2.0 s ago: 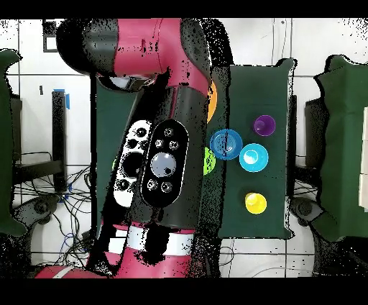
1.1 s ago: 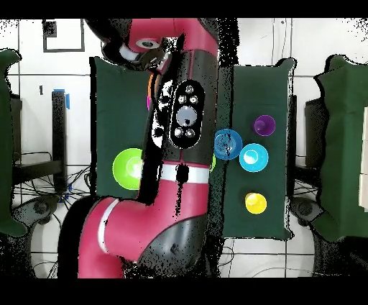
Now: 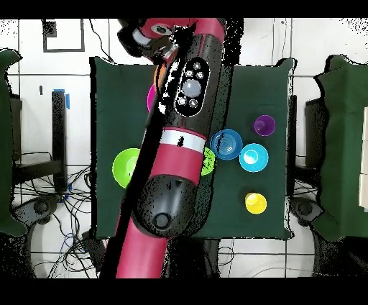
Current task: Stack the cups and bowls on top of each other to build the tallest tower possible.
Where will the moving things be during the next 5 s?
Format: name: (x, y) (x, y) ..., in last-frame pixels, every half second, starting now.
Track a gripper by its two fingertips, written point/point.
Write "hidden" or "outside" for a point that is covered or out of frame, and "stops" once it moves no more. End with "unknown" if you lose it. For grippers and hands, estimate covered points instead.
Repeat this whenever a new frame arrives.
large orange bowl: (187, 81) (185, 77) (180, 73) (179, 72) (179, 73) (178, 76) (178, 81) (177, 81) (177, 81) stops
gripper: (166, 62)/(166, 62) (164, 56)/(164, 56) (159, 48)/(159, 48) (162, 45)/(162, 45) (164, 46)/(164, 46) (163, 52)/(163, 52) (162, 59)/(162, 59) (161, 58)/(161, 58) (161, 58)/(161, 58) (159, 55)/(159, 55) (158, 52)/(158, 52)

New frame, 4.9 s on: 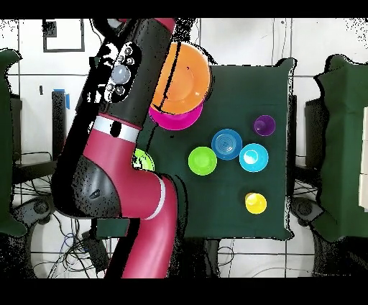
large orange bowl: (175, 78) (175, 82) (177, 87) (181, 92) (183, 95) (182, 95) (178, 94) stops
gripper: (158, 52)/(158, 52) (157, 55)/(157, 55) (160, 62)/(160, 62) (164, 71)/(164, 71) (165, 74)/(165, 74) (163, 74)/(163, 74) (159, 72)/(159, 72) stops

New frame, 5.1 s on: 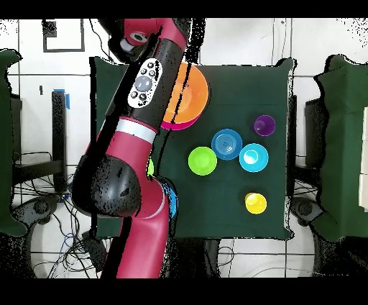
large orange bowl: (178, 93) (178, 91) (181, 88) (181, 86) (178, 85) (172, 83) (172, 88) (177, 96) (183, 97) stops
gripper: (159, 71)/(159, 71) (161, 68)/(161, 68) (161, 67)/(161, 67) (161, 66)/(161, 66) (158, 67)/(158, 67) (147, 68)/(147, 68) (150, 71)/(150, 71) (162, 75)/(162, 75) (166, 74)/(166, 74) stops

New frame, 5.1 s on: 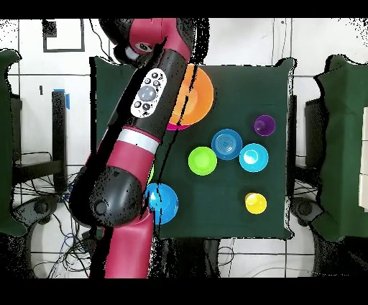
large orange bowl: (183, 95) (181, 88) (176, 87) (168, 90) stops
gripper: (164, 74)/(164, 74) (159, 71)/(159, 71) (155, 69)/(155, 69) (150, 64)/(158, 72) (152, 64)/(160, 71) (152, 66)/(160, 73) (152, 66)/(160, 73) (152, 66)/(160, 73) (152, 66)/(160, 73) (151, 62)/(159, 68) (154, 58)/(154, 58)

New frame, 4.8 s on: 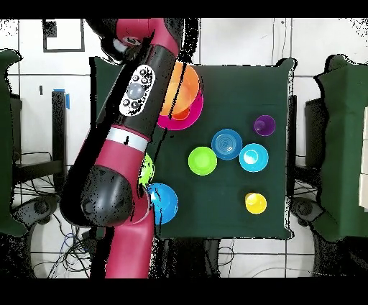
gripper: (155, 61)/(155, 61) (153, 55)/(153, 55) (131, 59)/(131, 59) (101, 63)/(101, 63) (103, 62)/(103, 62) (116, 63)/(116, 63) (131, 67)/(131, 67) (141, 70)/(141, 70) (137, 69)/(137, 69) (118, 77)/(118, 77) (126, 89)/(126, 89)

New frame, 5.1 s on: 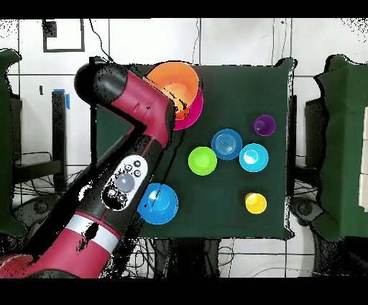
gripper: (131, 90)/(131, 90) (150, 107)/(150, 107) (141, 119)/(141, 119) (133, 122)/(133, 122) (136, 122)/(136, 122) (135, 124)/(135, 124) (132, 129)/(132, 129) (132, 137)/(132, 137) (134, 139)/(134, 139) (131, 138)/(136, 148) (137, 137)/(142, 148)

